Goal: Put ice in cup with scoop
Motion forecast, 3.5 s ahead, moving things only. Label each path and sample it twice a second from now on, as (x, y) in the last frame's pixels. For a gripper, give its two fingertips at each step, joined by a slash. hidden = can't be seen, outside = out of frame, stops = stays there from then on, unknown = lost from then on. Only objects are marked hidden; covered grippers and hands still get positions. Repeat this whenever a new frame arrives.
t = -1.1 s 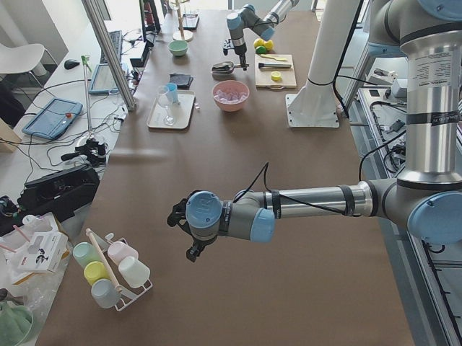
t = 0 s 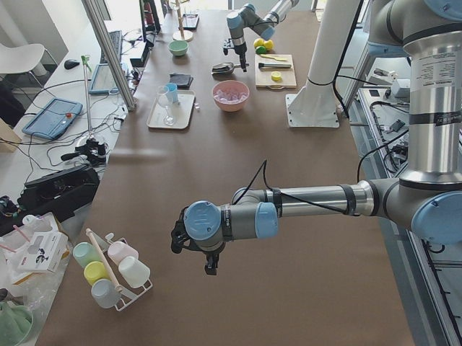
robot's left gripper: (215, 266)/(219, 239) (226, 269)/(225, 241) (227, 266)/(223, 239) (225, 265)/(221, 238) (218, 258)/(216, 231) stops
robot's right gripper: (244, 73)/(244, 65) (239, 64)/(237, 56) (229, 42)/(229, 34) (230, 19)/(229, 11) (237, 9)/(237, 3) stops

